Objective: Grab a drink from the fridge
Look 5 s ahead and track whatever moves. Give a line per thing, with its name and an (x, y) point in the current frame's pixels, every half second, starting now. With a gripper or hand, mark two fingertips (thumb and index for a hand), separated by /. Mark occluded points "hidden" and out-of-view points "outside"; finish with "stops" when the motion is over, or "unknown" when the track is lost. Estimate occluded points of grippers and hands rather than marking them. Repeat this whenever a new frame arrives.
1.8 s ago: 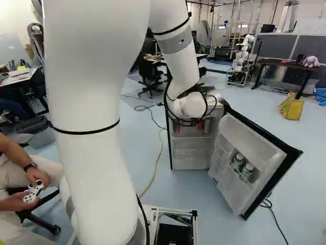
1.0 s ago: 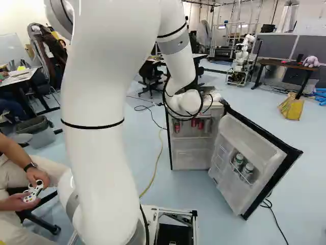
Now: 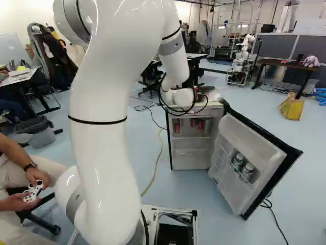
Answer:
hand on the left: (30, 193)/(40, 199) (29, 195)/(40, 199) (28, 198)/(40, 199) (28, 199)/(40, 199) (28, 196)/(39, 199) (28, 191)/(39, 199) stops
hand on the right: (36, 185)/(44, 188) (34, 186)/(44, 188) (33, 186)/(44, 188) (32, 186)/(44, 188) stops
robot's right gripper: (192, 92)/(199, 92) (192, 93)/(198, 93) (190, 92)/(196, 93) (185, 92)/(202, 93) (183, 94)/(202, 94) (183, 96)/(203, 97) (190, 102)/(211, 104) (197, 106)/(219, 110) (203, 111)/(226, 116) (208, 114)/(232, 120) (213, 116)/(238, 123)

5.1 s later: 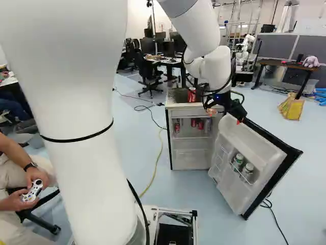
robot's right gripper: (214, 116)/(239, 124) (221, 117)/(247, 126) (230, 116)/(256, 124) (238, 114)/(265, 123) (247, 113)/(274, 122) (255, 112)/(282, 121) (263, 111)/(291, 120) (266, 111)/(294, 120) (263, 117)/(291, 126) (262, 119)/(289, 128) (263, 121)/(291, 131)

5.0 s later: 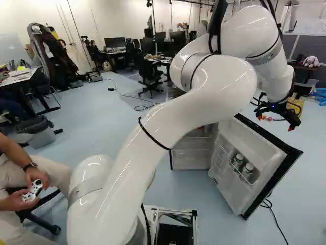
black mini fridge door: (250, 162) (250, 162) (250, 162) (248, 163) (245, 164) (239, 165) (235, 165) (230, 165) (224, 164) (218, 163) (212, 162)
robot's right gripper: (263, 121)/(291, 131) (264, 123)/(292, 134) (264, 126)/(293, 138) (264, 129)/(293, 142) (262, 133)/(291, 147) (259, 136)/(289, 152) (255, 138)/(285, 155) (249, 139)/(278, 155) (243, 140)/(272, 155) (237, 139)/(265, 155) (231, 139)/(258, 154)

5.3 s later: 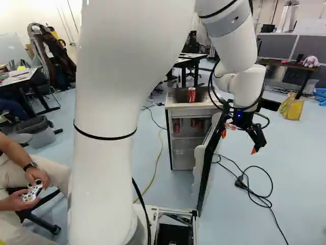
black mini fridge door: (209, 161) (207, 159) (205, 156) (202, 154) (201, 152) (199, 150) (198, 147) stops
robot's right gripper: (227, 139)/(254, 154) (219, 139)/(246, 153) (211, 138)/(237, 151) (203, 137)/(227, 148) (195, 135)/(219, 145) (188, 133)/(211, 141) (183, 131)/(205, 136) (182, 131)/(205, 137) (184, 134)/(208, 139) (185, 134)/(209, 135) (187, 134)/(211, 132)

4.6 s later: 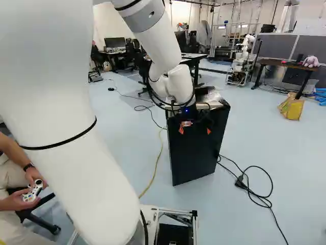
robot's right gripper: (185, 133)/(210, 133) (187, 135)/(211, 132) (188, 137)/(211, 133) (188, 137)/(211, 133) (188, 134)/(209, 130) (187, 132)/(208, 127) (186, 130)/(206, 125) (185, 127)/(205, 122) (185, 126)/(204, 120) stops

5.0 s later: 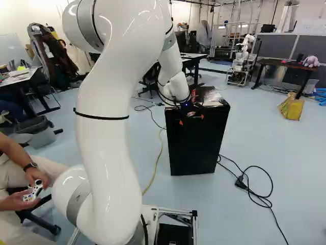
robot's right gripper: (184, 124)/(203, 118) (184, 123)/(203, 117) (184, 122)/(202, 116) (184, 121)/(202, 116) (182, 125)/(201, 119) (180, 127)/(200, 121) (176, 121)/(196, 117) (176, 113)/(197, 111) (178, 100)/(200, 101) (181, 93)/(202, 94) (182, 94)/(203, 95)

